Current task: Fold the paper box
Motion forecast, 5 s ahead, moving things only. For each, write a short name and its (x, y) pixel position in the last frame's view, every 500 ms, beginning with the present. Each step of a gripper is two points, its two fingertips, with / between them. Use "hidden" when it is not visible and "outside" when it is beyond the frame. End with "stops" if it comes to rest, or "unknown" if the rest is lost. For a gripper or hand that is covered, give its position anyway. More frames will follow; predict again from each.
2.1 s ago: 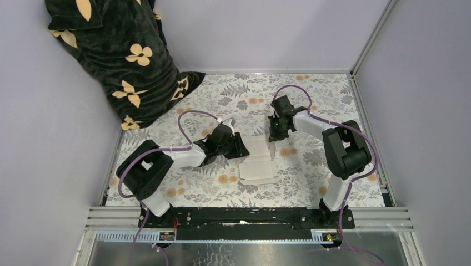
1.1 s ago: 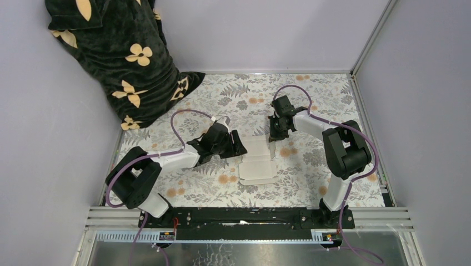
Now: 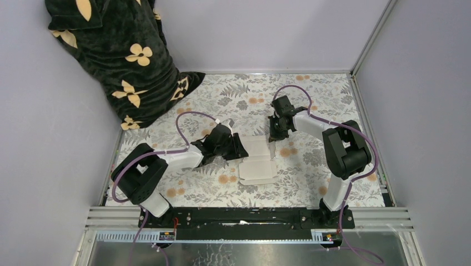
robot's right gripper: (270, 141)/(271, 141) (270, 141)/(271, 141) (270, 141)/(270, 141) (270, 141)/(270, 141) (270, 141)/(270, 141) (269, 141)/(277, 141) (275, 136)/(281, 137) (275, 152)/(278, 152) (273, 154)/(276, 154) (278, 152)/(281, 152) (278, 155)/(280, 155)

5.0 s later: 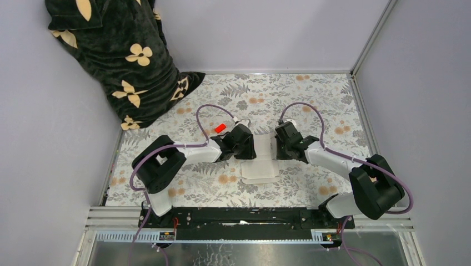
robot's left gripper: (250, 156)/(256, 156) (251, 156)/(256, 156) (252, 155)/(257, 155) (253, 155)/(258, 156) (253, 155)/(258, 156) (253, 155)/(259, 156) (253, 155)/(258, 156) (253, 156)/(258, 156) (246, 150)/(254, 150) (226, 128)/(234, 126) (226, 137)/(233, 136)
robot's right gripper: (278, 155)/(280, 155) (276, 153)/(278, 153) (271, 155)/(273, 155) (269, 156)/(271, 156) (268, 155)/(271, 155) (268, 154)/(271, 154) (267, 155)/(270, 154) (266, 155)/(270, 154) (256, 132)/(263, 131) (268, 125)/(275, 124) (265, 125)/(271, 125)

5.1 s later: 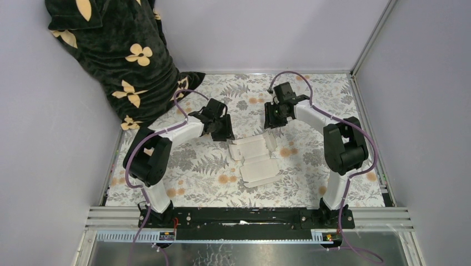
robot's right gripper: (265, 127)/(271, 127) (266, 131)/(271, 131) (266, 133)/(270, 132) (267, 132)/(269, 132) (266, 131)/(267, 131) (264, 131)/(265, 131) (270, 137)/(272, 137) stops

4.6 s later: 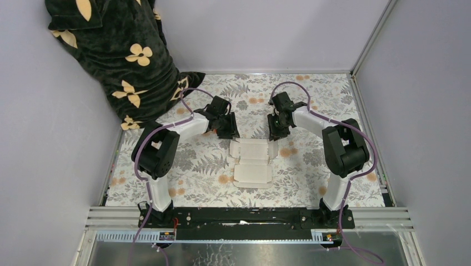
robot's left gripper: (233, 136)/(239, 135) (236, 135)/(241, 133) (238, 134)/(243, 132) (238, 134)/(243, 132) (238, 134)/(243, 132) (238, 133)/(243, 132) (243, 134)/(248, 133) (244, 136)/(249, 135) (248, 139)/(253, 139) stops

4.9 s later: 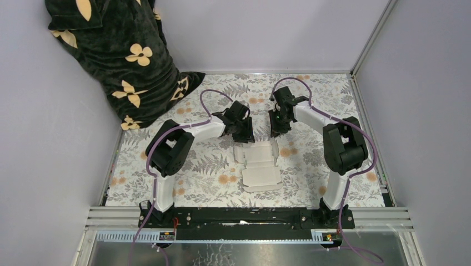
white paper box blank: (259, 165) (259, 165) (258, 165) (258, 166) (257, 166) (257, 169) (257, 173) stops
robot's left gripper: (248, 141)/(254, 140) (248, 141)/(254, 140) (248, 141)/(254, 140) (248, 141)/(254, 140) (248, 141)/(254, 140) (248, 141)/(254, 140) (248, 141)/(254, 140) (241, 127)/(252, 126) (228, 141)/(246, 138) (226, 140)/(243, 138) (222, 150)/(239, 147)
robot's right gripper: (272, 136)/(274, 136) (271, 136)/(274, 136) (270, 138)/(272, 138) (268, 139)/(269, 138) (264, 140)/(266, 140) (260, 142)/(262, 142) (257, 142)/(260, 142) (260, 135)/(268, 134) (272, 158)/(286, 157) (270, 147)/(287, 146) (274, 160)/(290, 160)

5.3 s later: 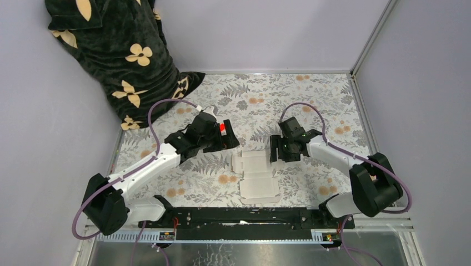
white paper box blank: (258, 175) (259, 170) (260, 165) (267, 160) (269, 155) (270, 154) (270, 154) (271, 154) stops
robot's left gripper: (221, 146)/(239, 143) (222, 145)/(239, 142) (218, 141)/(235, 137) (217, 146)/(234, 142) (220, 148)/(236, 144) (225, 151)/(241, 148) (244, 154)/(248, 153) (247, 161)/(251, 160) (248, 156)/(252, 157) stops
robot's right gripper: (271, 160)/(285, 160) (274, 157)/(276, 157) (281, 149)/(281, 149) (294, 163)/(294, 163) (296, 155)/(296, 155) (281, 128)/(296, 135) (282, 131)/(297, 134) (288, 147)/(302, 152) (289, 144)/(302, 149) (285, 142)/(295, 147) (288, 143)/(294, 146)

